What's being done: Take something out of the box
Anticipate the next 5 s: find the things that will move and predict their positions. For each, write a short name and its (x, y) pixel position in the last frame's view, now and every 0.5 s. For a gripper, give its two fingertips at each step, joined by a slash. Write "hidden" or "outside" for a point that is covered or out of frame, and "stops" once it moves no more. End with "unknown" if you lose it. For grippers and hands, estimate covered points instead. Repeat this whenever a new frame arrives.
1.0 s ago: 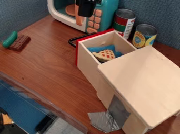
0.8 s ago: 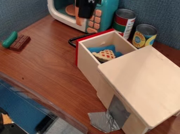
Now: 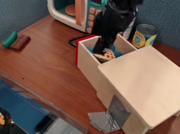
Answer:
toy lattice pie slice: (105, 56) (105, 56) (105, 56) (105, 56) (105, 56) (105, 56) (105, 56) (105, 56) (106, 57) (107, 54) (107, 52)
black robot gripper: (98, 53)/(98, 41) (102, 56)/(102, 44) (105, 58)/(105, 46) (107, 61)/(108, 49) (109, 62)/(109, 50) (108, 62)/(107, 50) (106, 62)/(104, 51) (107, 64)/(105, 53) (106, 60)/(105, 55) (106, 58)/(106, 53) (106, 52)/(105, 48)

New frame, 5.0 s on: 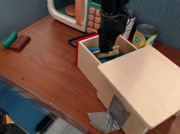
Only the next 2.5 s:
toy lattice pie slice: (107, 52) (109, 40) (102, 23) (80, 21) (57, 28) (34, 35)
black robot gripper: (106, 52)/(105, 48) (104, 34)/(104, 31) (95, 14)/(95, 11) (76, 15)/(76, 12) (59, 28)/(58, 24) (42, 41)/(39, 37)

